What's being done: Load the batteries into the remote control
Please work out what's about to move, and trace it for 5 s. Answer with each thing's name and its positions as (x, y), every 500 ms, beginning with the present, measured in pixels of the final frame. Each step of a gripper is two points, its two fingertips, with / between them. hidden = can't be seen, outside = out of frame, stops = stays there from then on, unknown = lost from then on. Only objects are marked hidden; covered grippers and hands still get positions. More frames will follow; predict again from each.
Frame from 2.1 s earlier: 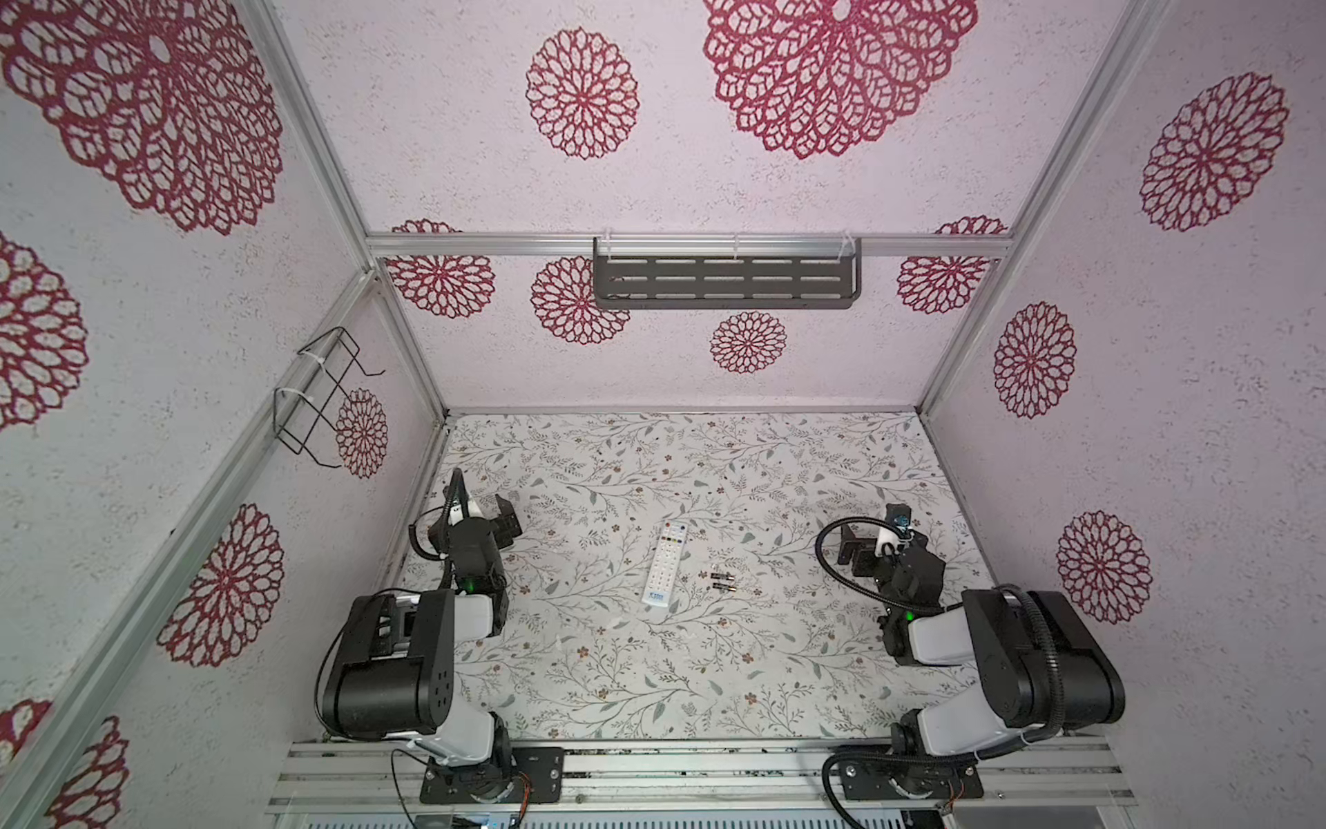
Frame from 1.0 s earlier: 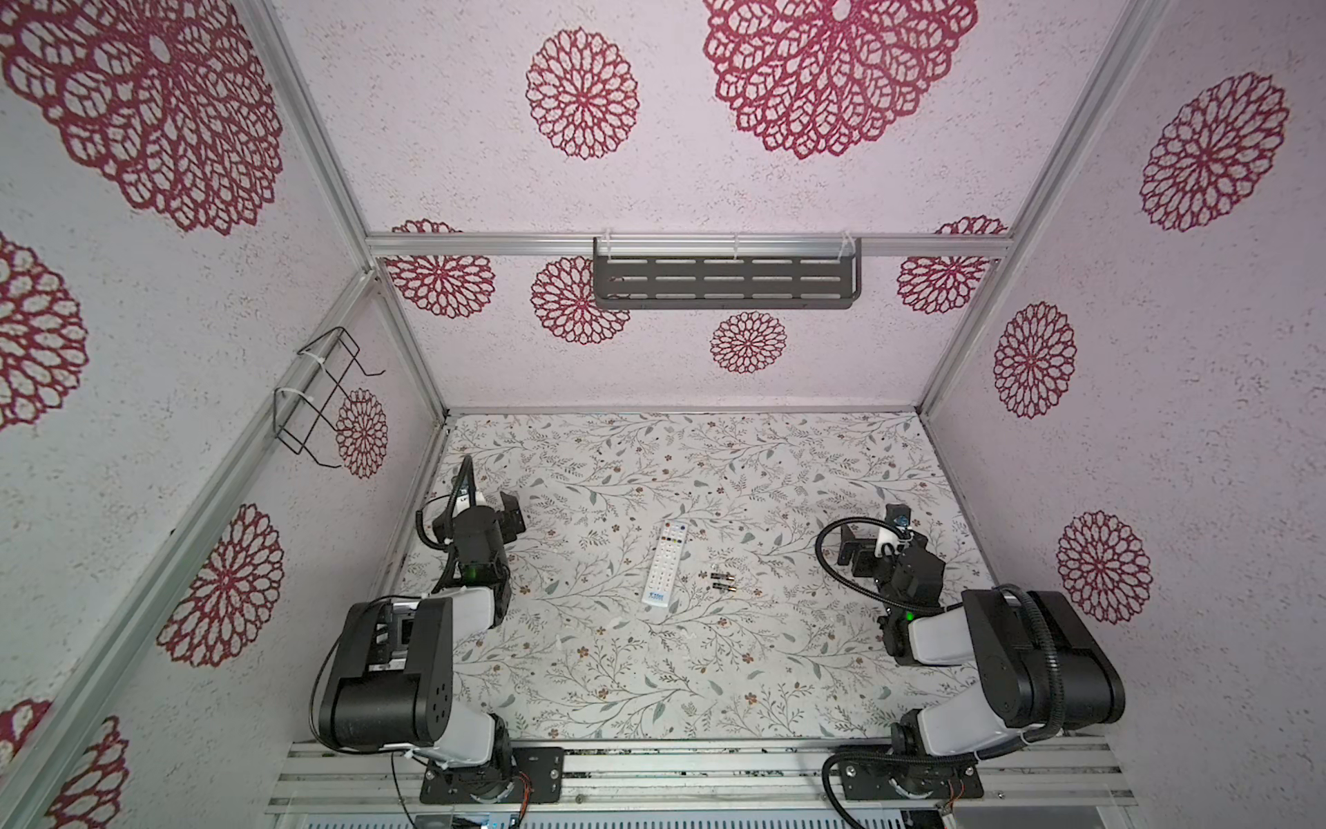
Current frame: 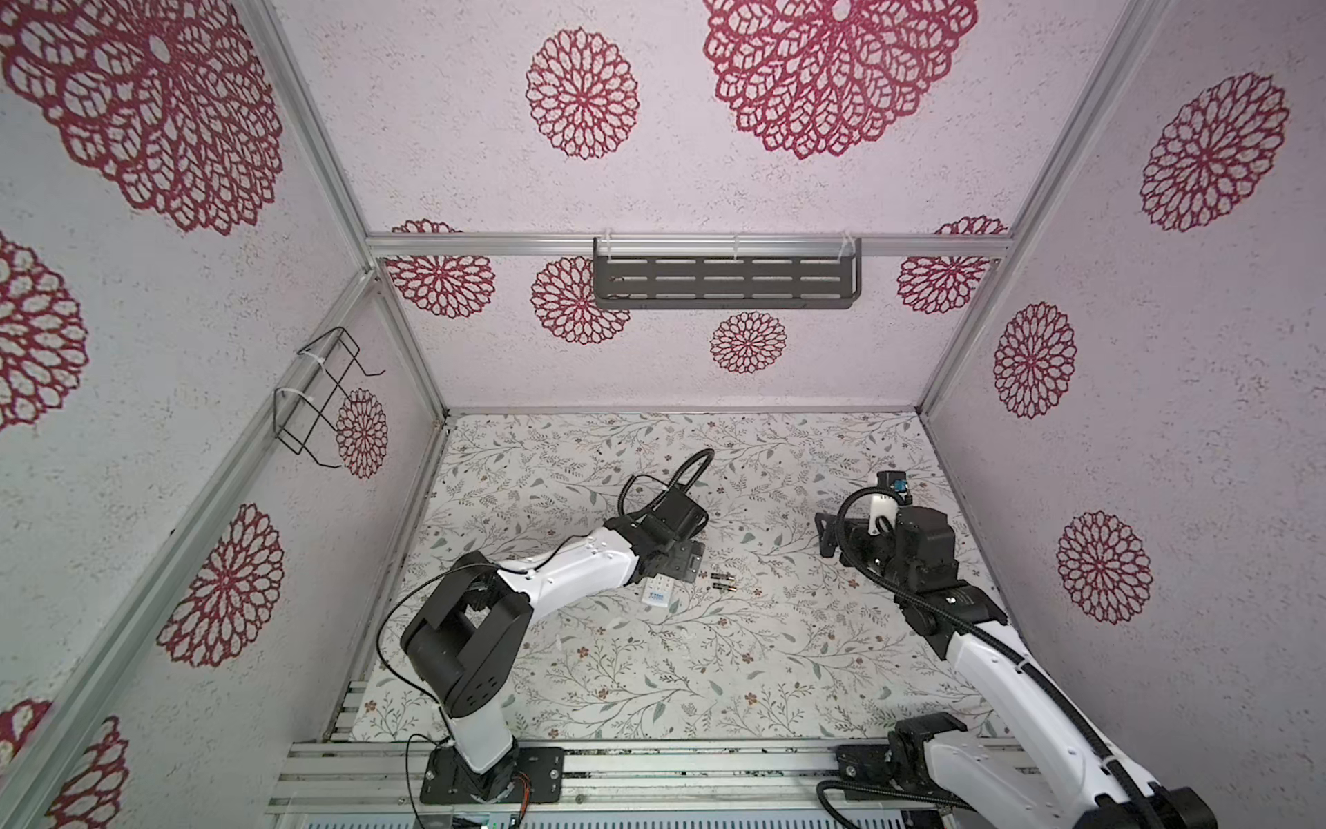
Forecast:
white remote control: (663, 566) (663, 566) (663, 566) (656, 574) (655, 540) (659, 525) (660, 523) (659, 524) (654, 526) (647, 530) (638, 539)
robot's left gripper: (638, 541)/(687, 556) (645, 562)/(693, 578) (653, 558)/(692, 570) (647, 563)/(673, 571) (641, 522)/(663, 525) (652, 518)/(663, 524) (667, 517)/(665, 526) (664, 509)/(663, 527) (629, 497)/(658, 508) (638, 523)/(662, 530) (643, 524)/(652, 526)
robot's right gripper: (817, 517)/(868, 519) (809, 550)/(858, 547) (807, 552)/(856, 548) (792, 551)/(835, 544) (741, 563)/(775, 547) (668, 577)/(682, 554) (650, 569)/(654, 547) (644, 559)/(648, 547) (653, 561)/(669, 549) (645, 581)/(663, 565) (646, 583)/(664, 566)

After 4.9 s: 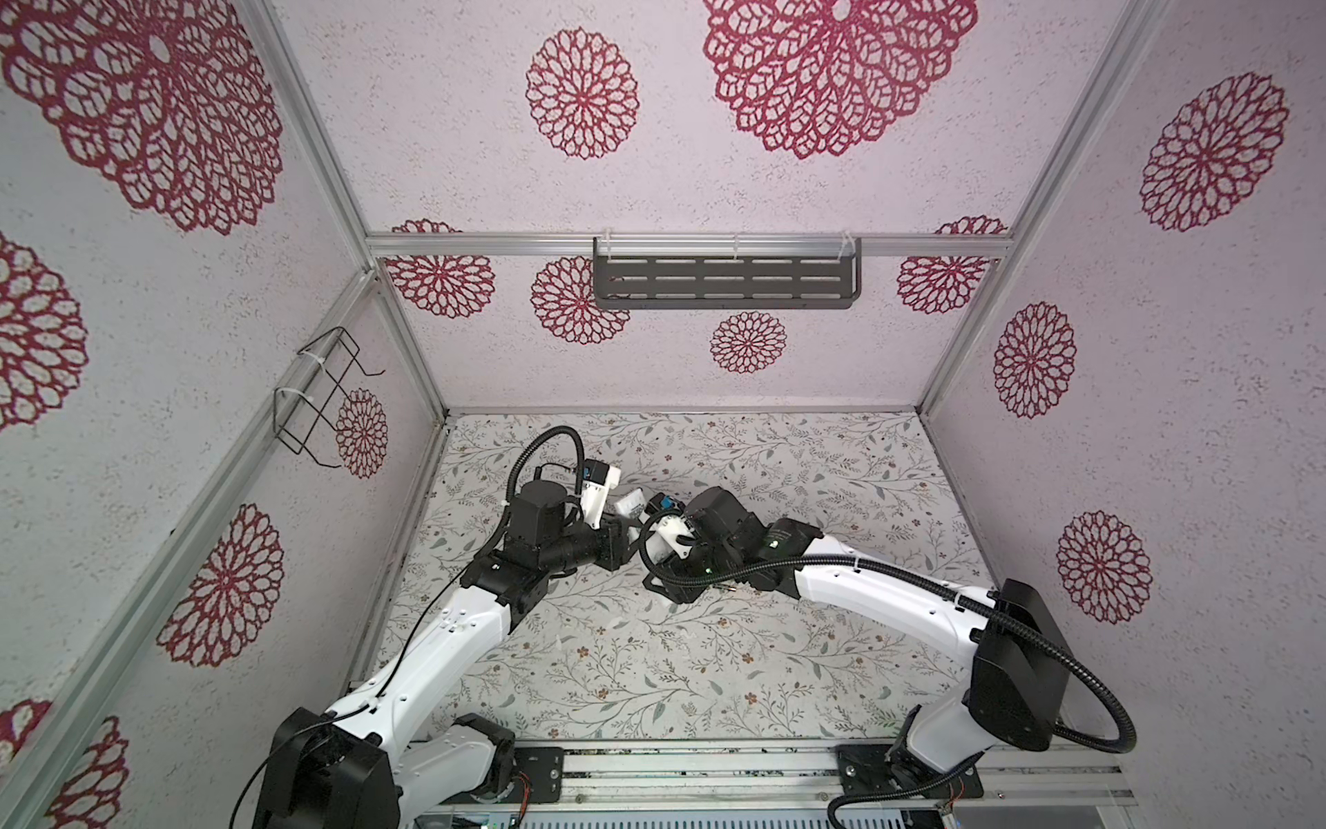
white remote control: (642, 537) (622, 549) (595, 543) (584, 538) (577, 537) stops
robot's left gripper: (640, 524)/(652, 527) (615, 529)/(624, 530) (581, 529)/(591, 530) (571, 525)/(580, 525) (565, 526)/(574, 526) stops
robot's right gripper: (646, 585)/(664, 568) (656, 594)/(689, 561) (632, 545)/(662, 539) (597, 545)/(626, 544) (591, 543)/(619, 546) (586, 539)/(612, 545) (585, 547)/(614, 554) (588, 553)/(617, 559) (592, 555)/(621, 561) (594, 552)/(624, 558) (590, 545)/(622, 545)

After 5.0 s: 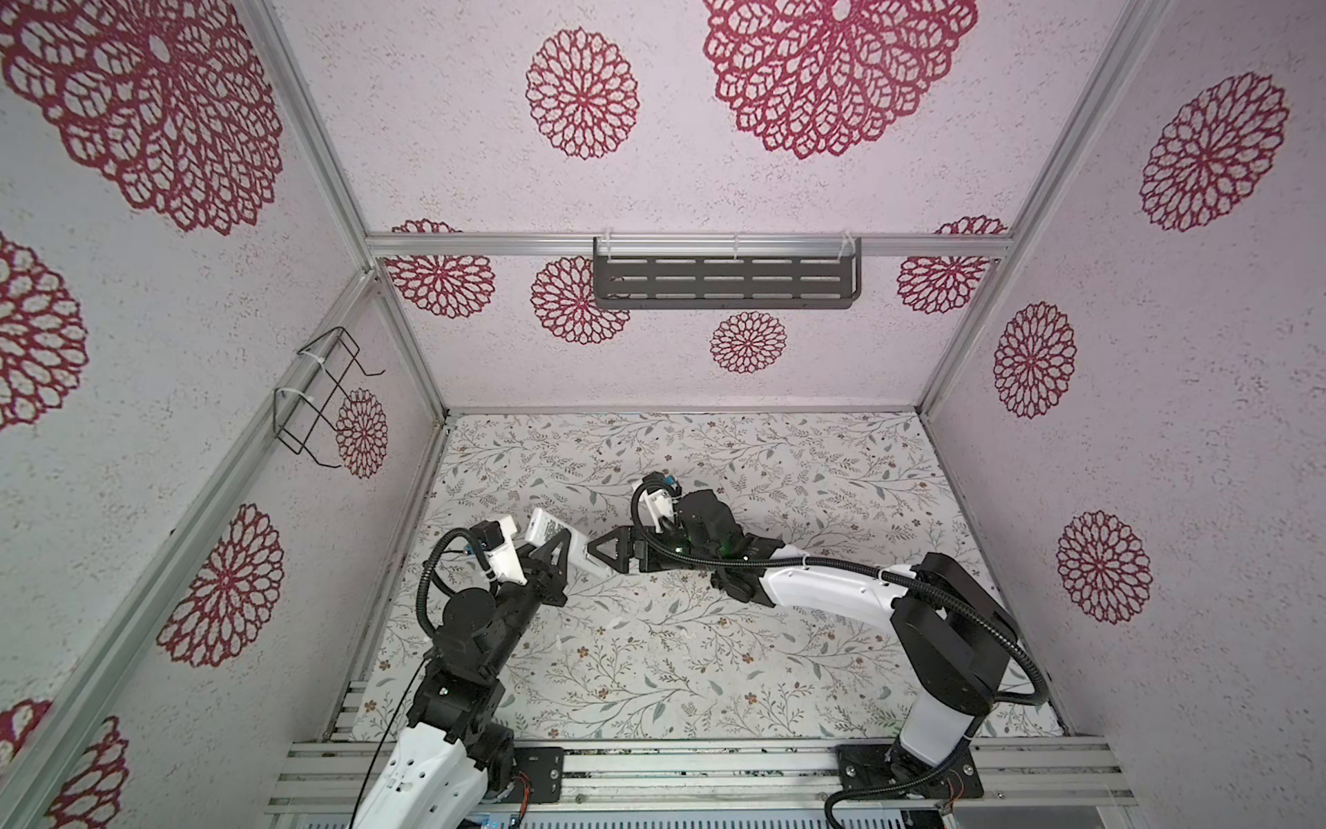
white remote control: (574, 545) (578, 541) (590, 539) (604, 542) (622, 547) stops
robot's left gripper: (559, 532)/(569, 532) (561, 528)/(571, 528) (578, 523)/(589, 524) (593, 532)/(604, 534) (619, 533)/(631, 537) stops
robot's right gripper: (590, 545)/(622, 545) (593, 539)/(626, 531) (616, 562)/(644, 528) (623, 583)/(644, 545) (627, 592)/(646, 553) (628, 583)/(641, 555) stops

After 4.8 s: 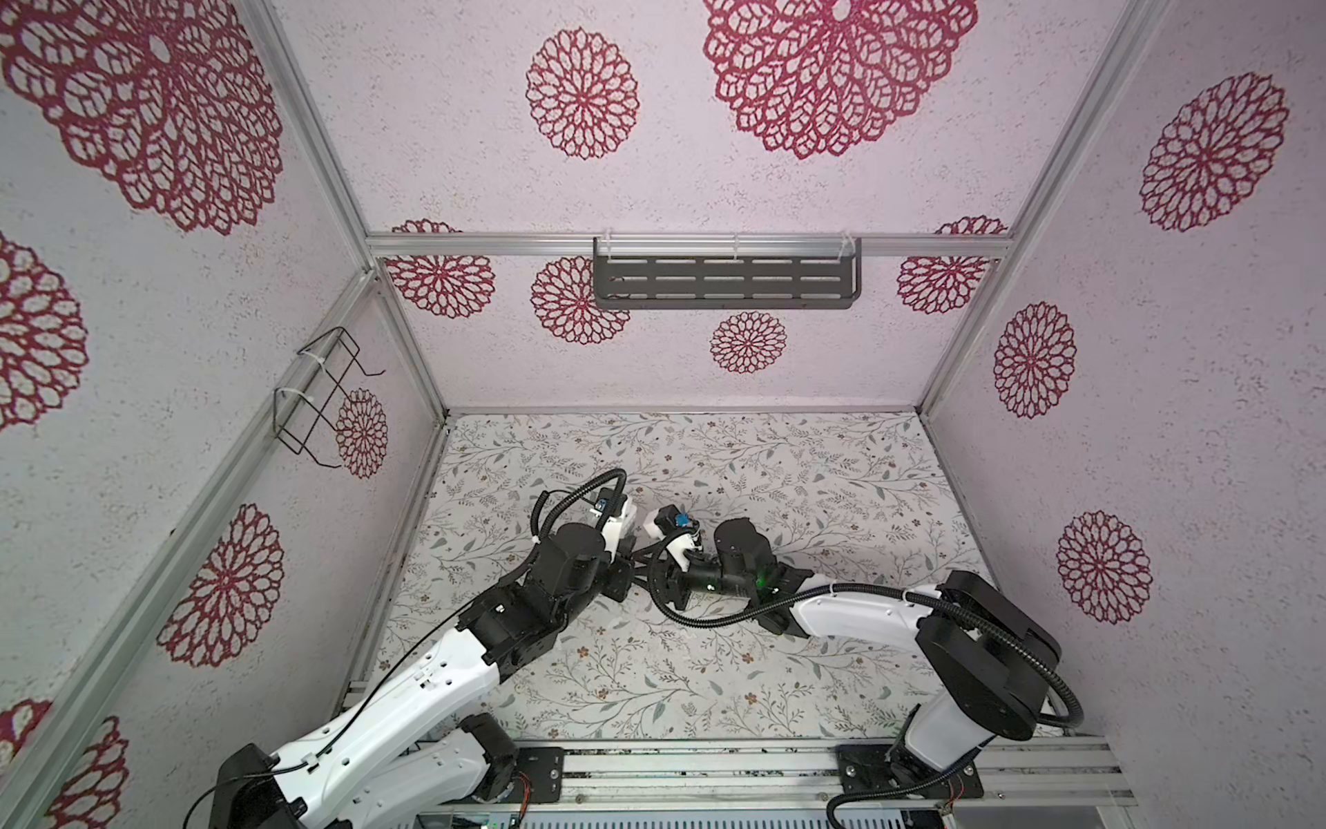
white remote control: (630, 545) (614, 552) (619, 567) (634, 582) stops
robot's left gripper: (622, 535)/(634, 540) (604, 530)/(617, 535) (616, 550)/(626, 557) (636, 565)/(644, 572) (633, 561)/(641, 568) (632, 559)/(640, 566) (631, 559)/(640, 566) (631, 559)/(639, 566) (630, 559)/(639, 566) (629, 550)/(638, 557) (631, 550)/(639, 555)
robot's right gripper: (623, 575)/(632, 558) (650, 591)/(662, 574) (713, 578)/(728, 570) (729, 583)/(741, 574) (727, 588)/(738, 578) (723, 586)/(734, 576) stops

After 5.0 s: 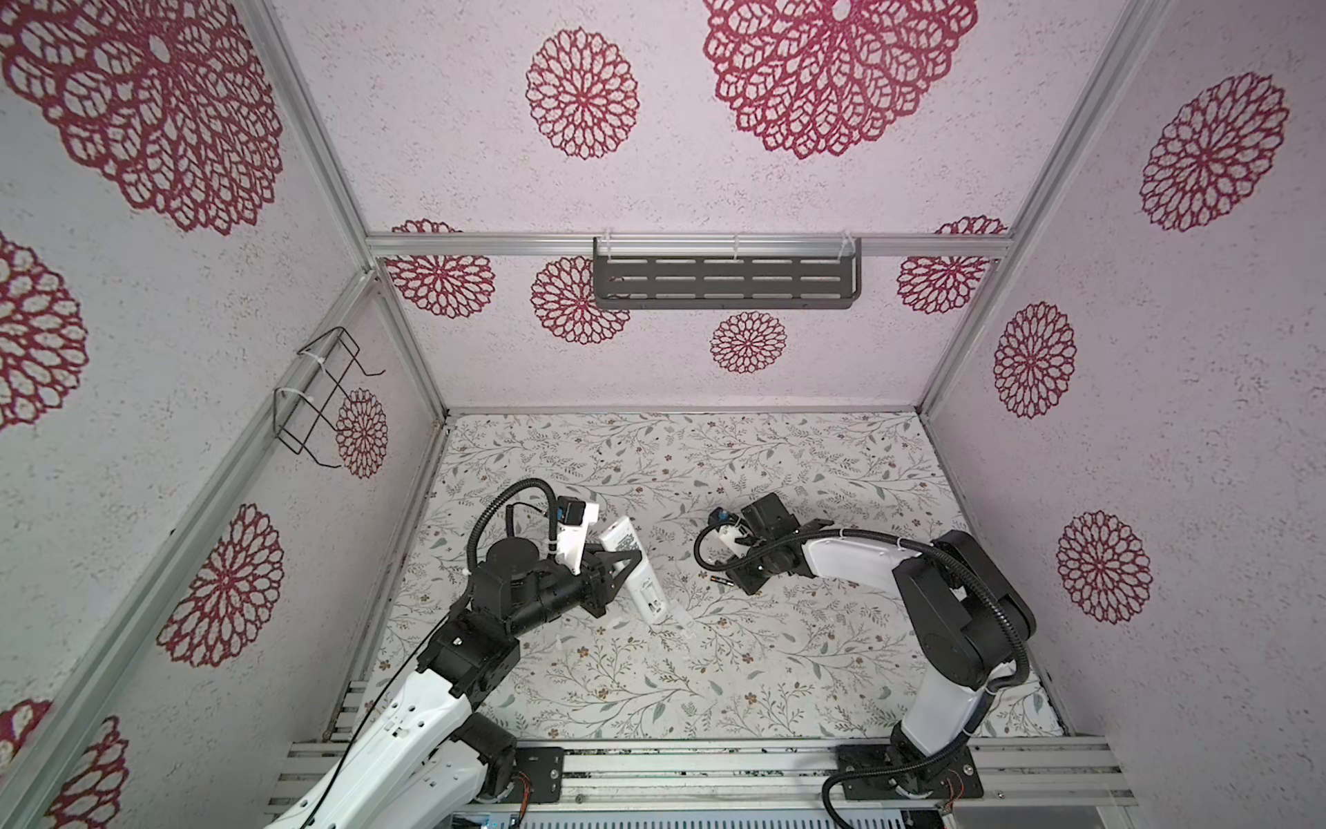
white remote control: (634, 572) (624, 569) (612, 553) (607, 548) (605, 546) (603, 545) (598, 541) (591, 535) (582, 529) stops
robot's left gripper: (631, 550)/(639, 555) (617, 554)/(625, 556) (603, 539)/(610, 539) (598, 534)/(603, 532) (597, 533)/(602, 531) (595, 533)/(600, 530) (593, 532)/(599, 529) (587, 527)/(592, 525) (578, 523)/(582, 520) stops
robot's right gripper: (728, 577)/(734, 571) (728, 572)/(732, 569) (690, 567)/(693, 563) (654, 569)/(658, 564) (650, 581)/(654, 576) (645, 578)/(648, 575) (640, 575)/(644, 571) (632, 567)/(635, 564) (622, 561)/(625, 557) stops

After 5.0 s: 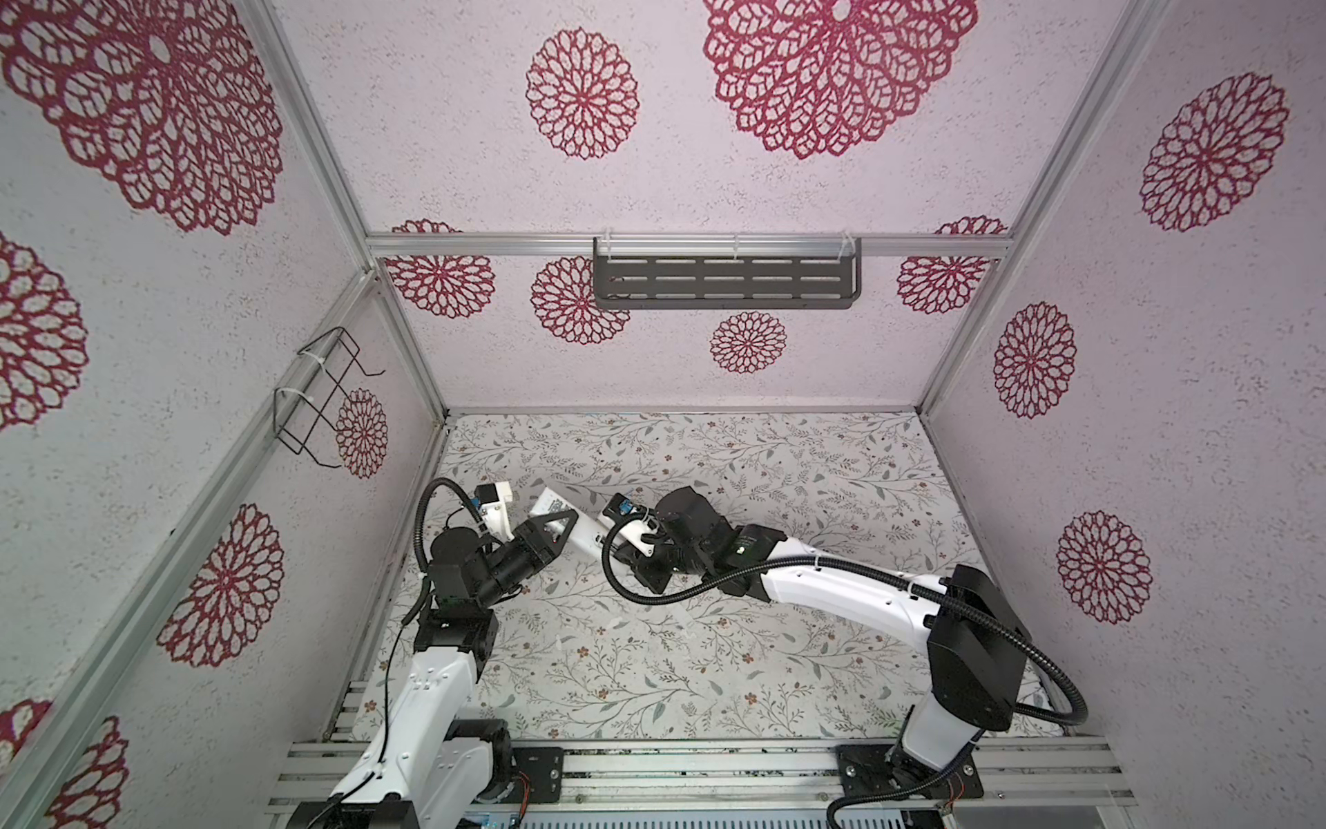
robot's right gripper: (618, 557)/(623, 549) (625, 576)/(631, 564) (625, 581)/(632, 566) (624, 584)/(633, 563) (641, 605)/(657, 568) (649, 574)/(666, 546) (636, 563)/(649, 543) (633, 556)/(642, 539) (631, 560)/(637, 547) stops

